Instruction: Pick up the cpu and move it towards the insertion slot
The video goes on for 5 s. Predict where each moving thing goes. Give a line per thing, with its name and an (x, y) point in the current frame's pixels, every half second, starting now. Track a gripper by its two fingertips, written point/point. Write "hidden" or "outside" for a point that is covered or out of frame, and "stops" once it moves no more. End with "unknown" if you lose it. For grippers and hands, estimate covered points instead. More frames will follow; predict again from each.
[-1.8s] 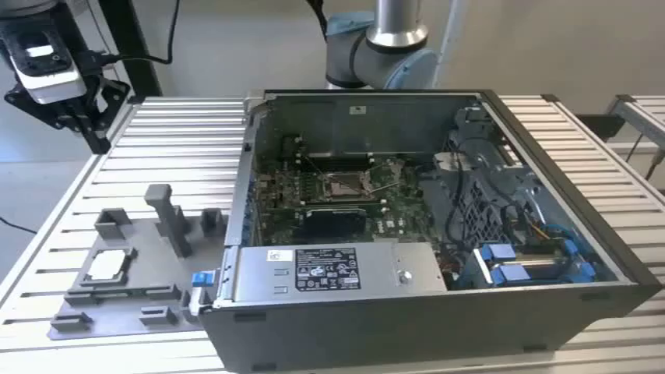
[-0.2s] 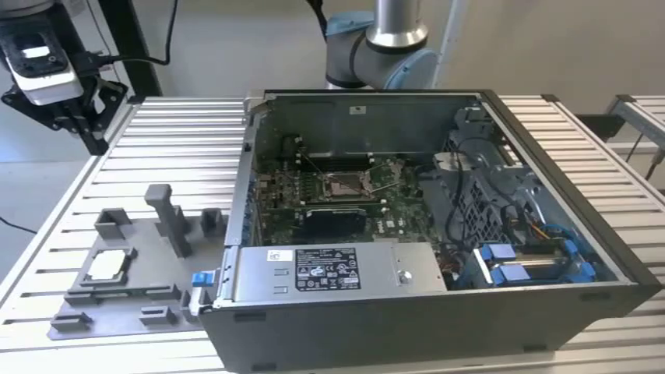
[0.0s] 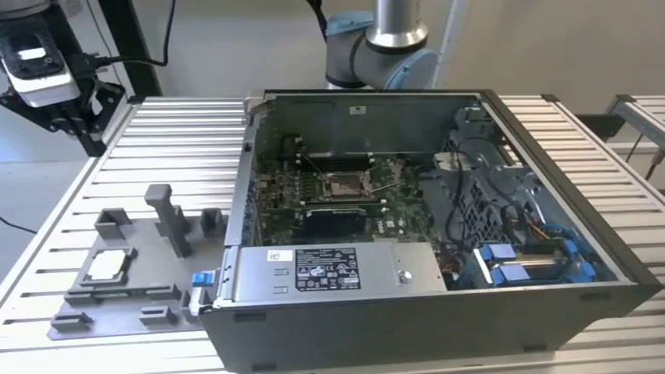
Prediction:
gripper: (94, 148)/(94, 148) (85, 154)/(85, 154) (75, 161)/(75, 161) (67, 166)/(67, 166) (65, 167)/(65, 167) (65, 167)/(65, 167) (65, 167)/(65, 167) (97, 159)/(21, 159) stops

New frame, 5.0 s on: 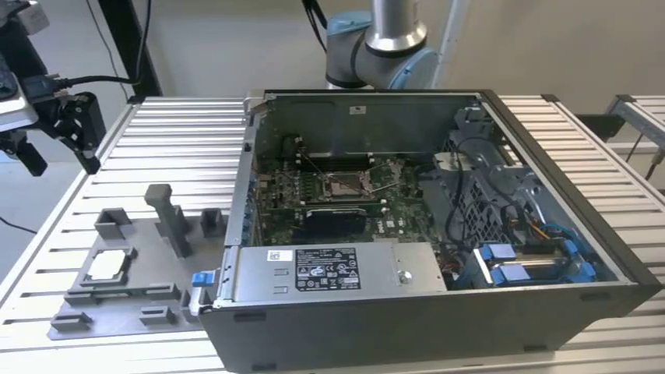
gripper: (98, 161)/(22, 161) (101, 165)/(26, 166) (103, 171)/(29, 171) (104, 176)/(31, 176) (105, 181)/(34, 181) (108, 186)/(37, 186) (109, 191)/(39, 191) (109, 198)/(39, 199) (108, 206)/(38, 206) (108, 211)/(39, 212) (110, 214)/(41, 215)

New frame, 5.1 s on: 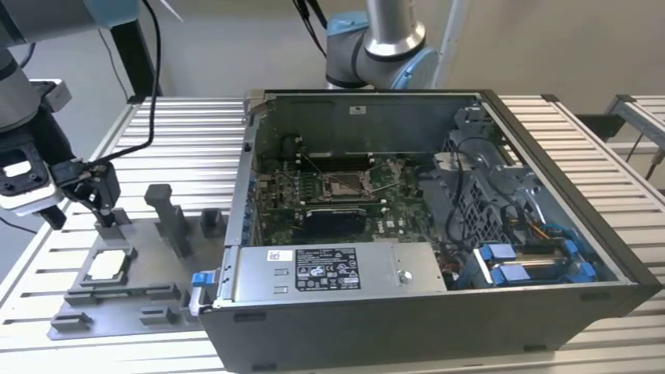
gripper: (110, 214)/(41, 216) (113, 218)/(45, 219) (116, 222)/(49, 224) (117, 226)/(51, 228) (119, 230)/(54, 232) (120, 234)/(55, 237) (122, 238)/(57, 242) (123, 240)/(58, 245) (125, 244)/(61, 248) (126, 246)/(63, 251) (127, 249)/(65, 254)

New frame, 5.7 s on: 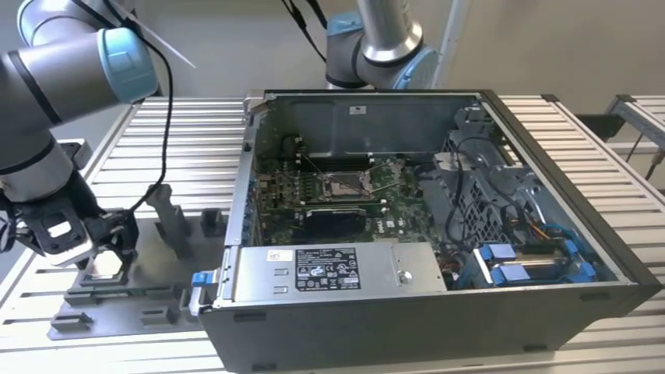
silver square CPU: (106, 265) (106, 265) (106, 265) (106, 265) (106, 264) (105, 262) (97, 252) (89, 245) (83, 238) (77, 231) (69, 220)
gripper: (128, 253)/(65, 257) (128, 254)/(66, 259) (129, 255)/(66, 260) (129, 255)/(67, 260) (102, 262)/(102, 262) (101, 260)/(101, 260) (95, 252)/(95, 252) (90, 244)/(90, 244) (84, 236)/(84, 236) (77, 226)/(77, 226) (70, 216)/(70, 216)

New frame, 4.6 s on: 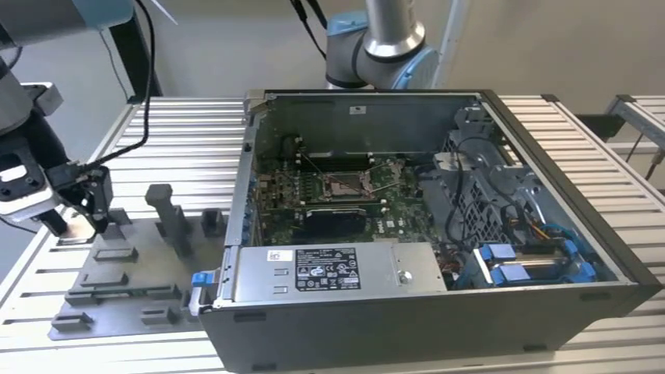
silver square CPU: (76, 230) (67, 218) (59, 207) (50, 195) (43, 187) (40, 184) (45, 183) (59, 182) (79, 181) (92, 179) (98, 177)
gripper: (76, 224)/(76, 224) (68, 213)/(68, 213) (61, 203)/(61, 203) (55, 193)/(55, 193) (47, 181)/(47, 181) (45, 179)/(45, 179) (49, 179)/(49, 179) (62, 178)/(62, 178) (78, 178)/(78, 178) (94, 178)/(94, 178) (103, 177)/(103, 177)

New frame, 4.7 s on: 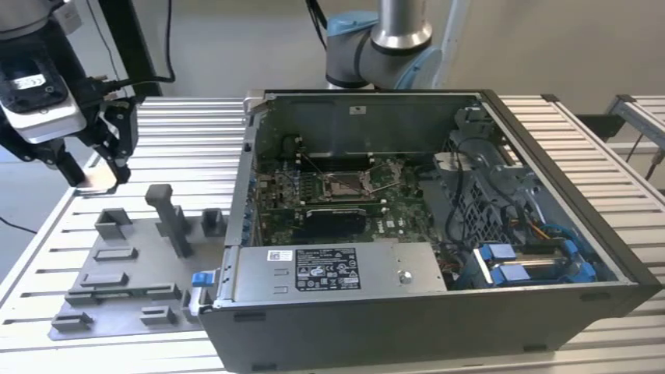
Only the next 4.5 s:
silver square CPU: (97, 179) (100, 176) (107, 175) (118, 173) (131, 173) (144, 173) (157, 173) (172, 172) (187, 171) (203, 171)
gripper: (99, 178)/(99, 178) (103, 175)/(103, 175) (110, 174)/(110, 174) (121, 173)/(121, 173) (134, 173)/(134, 173) (146, 173)/(146, 173) (159, 173)/(159, 173) (172, 173)/(172, 173) (187, 173)/(187, 173) (203, 172)/(203, 172)

